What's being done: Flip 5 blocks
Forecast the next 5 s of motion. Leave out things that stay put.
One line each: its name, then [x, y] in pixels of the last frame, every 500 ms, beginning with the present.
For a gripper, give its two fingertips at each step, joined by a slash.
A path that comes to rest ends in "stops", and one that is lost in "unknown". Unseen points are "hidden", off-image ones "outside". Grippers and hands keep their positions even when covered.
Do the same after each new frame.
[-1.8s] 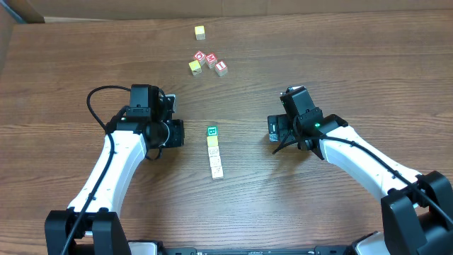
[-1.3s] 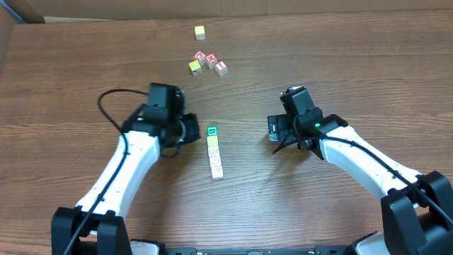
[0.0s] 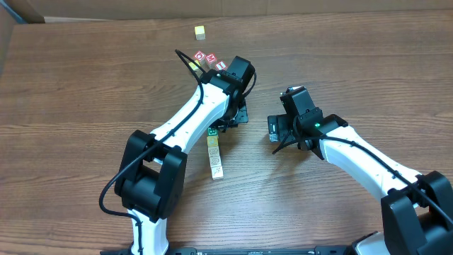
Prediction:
robot's left gripper: [228, 122]/[228, 122] [227, 127]/[227, 127] [222, 129]/[222, 129] stops

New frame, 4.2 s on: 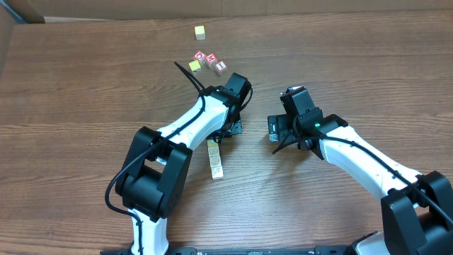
robot's left gripper: [220, 132]/[220, 132] [220, 132]/[220, 132] [224, 131]/[224, 131] [213, 98]/[213, 98] [175, 103]/[178, 101] [159, 112]/[191, 100] stops
robot's right gripper: [273, 125]/[306, 122] [273, 125]/[306, 122] [273, 125]/[306, 122] [273, 125]/[306, 122] [273, 125]/[306, 122] [273, 125]/[306, 122] [273, 125]/[306, 122] [273, 125]/[306, 122] [278, 105]/[313, 102] [307, 94]/[348, 91] [368, 112]/[414, 112]

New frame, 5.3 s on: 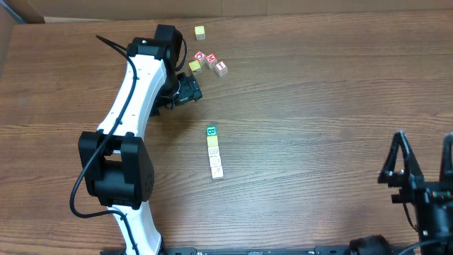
robot's left gripper: [159, 112]/[191, 100] [159, 112]/[191, 100] [159, 112]/[191, 100] [159, 112]/[191, 100] [159, 112]/[191, 100] [159, 112]/[191, 100] [159, 112]/[191, 100] [155, 104]/[188, 90] [113, 96]/[155, 75] [83, 170]/[129, 148] [86, 228]/[127, 205]
robot's right gripper: [399, 131]/[446, 134] [388, 144]/[434, 136] [383, 155]/[430, 140] [349, 137]/[386, 132] [335, 143]/[368, 142] stops

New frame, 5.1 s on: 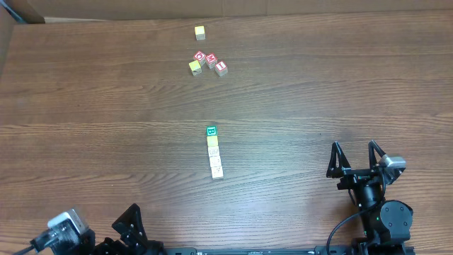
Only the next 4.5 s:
robot's left gripper: [89, 230]/[128, 206] [96, 179]/[127, 166] [106, 141]/[138, 145] [109, 140]/[144, 144] [124, 146]/[159, 141] [128, 151]/[166, 149] stops

